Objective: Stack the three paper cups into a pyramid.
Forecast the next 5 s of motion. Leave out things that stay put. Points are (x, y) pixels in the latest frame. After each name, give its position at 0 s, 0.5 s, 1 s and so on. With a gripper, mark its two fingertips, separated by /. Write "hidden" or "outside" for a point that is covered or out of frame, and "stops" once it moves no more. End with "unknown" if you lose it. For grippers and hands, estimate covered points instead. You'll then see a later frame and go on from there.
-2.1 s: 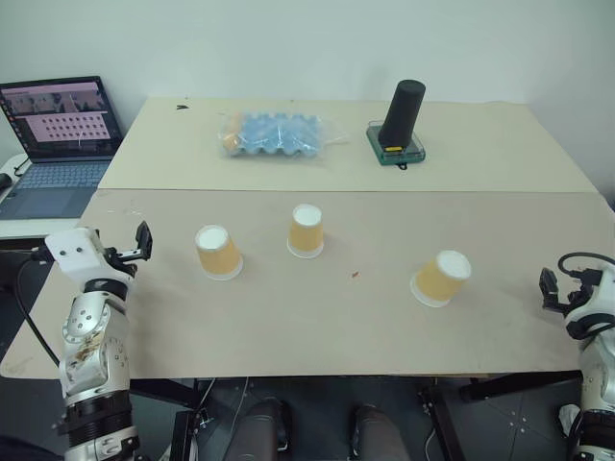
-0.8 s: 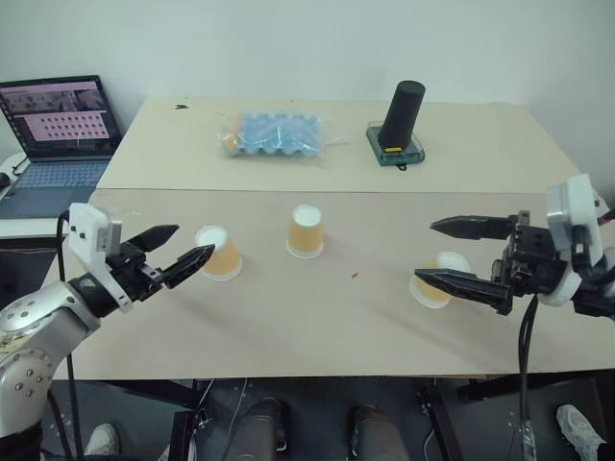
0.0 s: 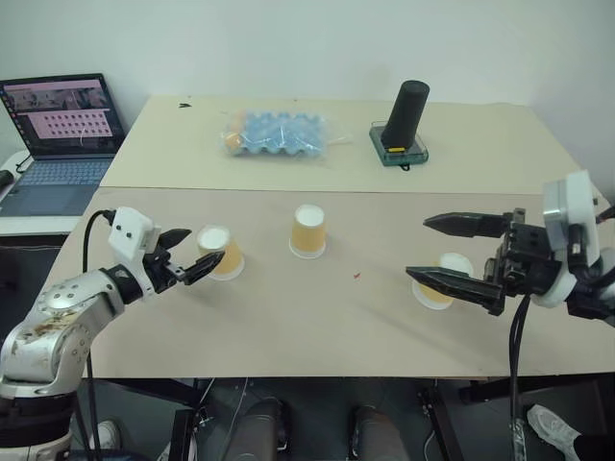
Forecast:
yellow paper cup: (220, 254) (220, 254) (222, 254) (240, 254) (308, 261) (365, 264) (378, 269) (376, 275) stops
yellow paper cup: (307, 231) (307, 231) (307, 231) (307, 231) (312, 231) (318, 231) stops
left gripper: (191, 230)/(225, 252) (209, 227)/(239, 247) (217, 226)/(247, 246) (234, 226)/(263, 248) (310, 232)/(333, 263) (374, 237)/(390, 270) (393, 241)/(404, 277) (379, 238)/(391, 275) (340, 227)/(364, 257) (302, 215)/(336, 238) (303, 211)/(334, 233)
right gripper: (423, 223)/(405, 269) (421, 237)/(403, 280) (423, 245)/(405, 283) (426, 242)/(405, 281) (426, 243)/(403, 281) (431, 243)/(404, 280) (435, 244)/(406, 280) (434, 245)/(405, 282) (430, 245)/(402, 282) stops

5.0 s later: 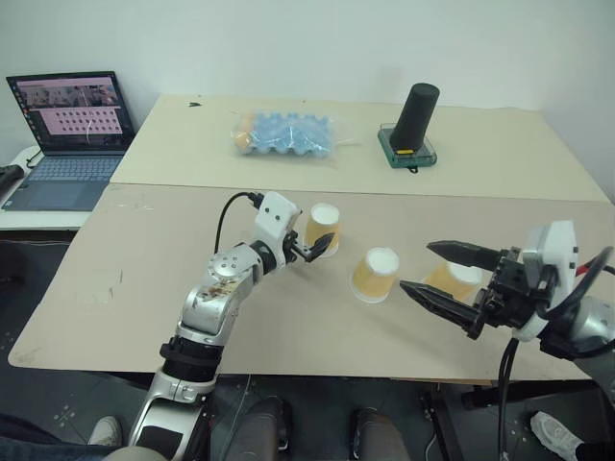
yellow paper cup: (323, 230) (324, 227) (311, 220) (294, 212) (311, 275) (320, 274) (333, 265) (335, 269) (336, 275) stops
left gripper: (303, 211)/(334, 233) (312, 204)/(342, 220) (308, 193)/(335, 216) (293, 180)/(317, 208) (321, 244)/(334, 276) (334, 245)/(344, 276) (347, 238)/(357, 267) (347, 247)/(359, 280) (343, 255)/(356, 293) (336, 248)/(343, 287) (321, 239)/(328, 280)
right gripper: (427, 246)/(399, 282) (430, 247)/(402, 282) (431, 246)/(402, 281) (432, 245)/(403, 279) (431, 247)/(401, 282) (438, 248)/(406, 282) (443, 247)/(411, 281) (443, 246)/(411, 281) (444, 245)/(412, 280) (445, 244)/(413, 278) (454, 244)/(422, 279)

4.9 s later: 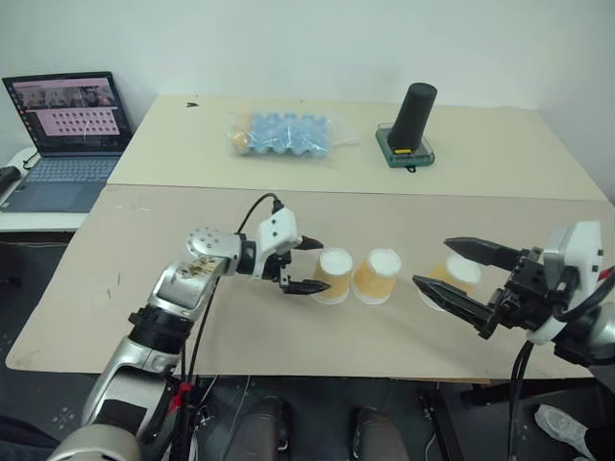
yellow paper cup: (450, 283) (450, 283) (448, 283) (448, 283) (450, 284) (446, 282) (446, 282) (448, 272) (440, 241) (394, 246) (356, 250)
left gripper: (325, 247)/(332, 286) (306, 208)/(316, 254) (312, 225)/(318, 274) (315, 220)/(321, 270) (315, 219)/(322, 268) (316, 218)/(323, 266) (314, 216)/(323, 264) (313, 215)/(322, 262) (314, 216)/(324, 263) (311, 220)/(322, 267) (310, 223)/(322, 271)
right gripper: (443, 242)/(412, 278) (498, 252)/(462, 282) (484, 276)/(453, 299) (473, 263)/(441, 282) (508, 249)/(472, 268) (485, 284)/(453, 301) (465, 257)/(433, 275) (468, 249)/(437, 265) (460, 217)/(430, 239) (407, 217)/(388, 250) (364, 217)/(354, 258)

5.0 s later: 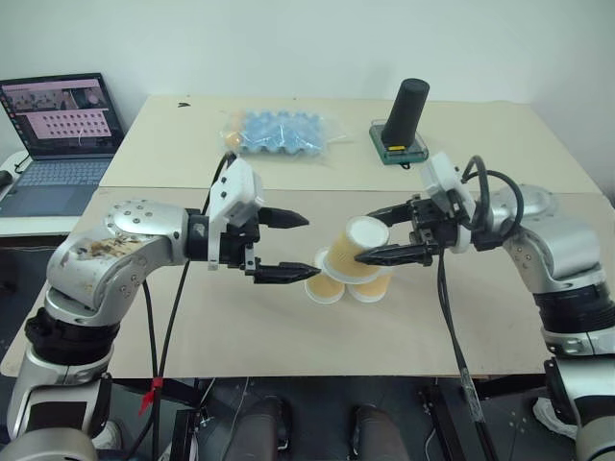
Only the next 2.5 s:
left gripper: (310, 223)/(322, 271) (307, 222)/(319, 269) (307, 222)/(319, 269) (307, 222)/(318, 269) (268, 215)/(289, 250) (229, 208)/(260, 231)
right gripper: (364, 217)/(354, 258) (365, 210)/(356, 253) (371, 213)/(360, 260) (377, 217)/(365, 267) (440, 204)/(417, 242) (502, 191)/(469, 217)

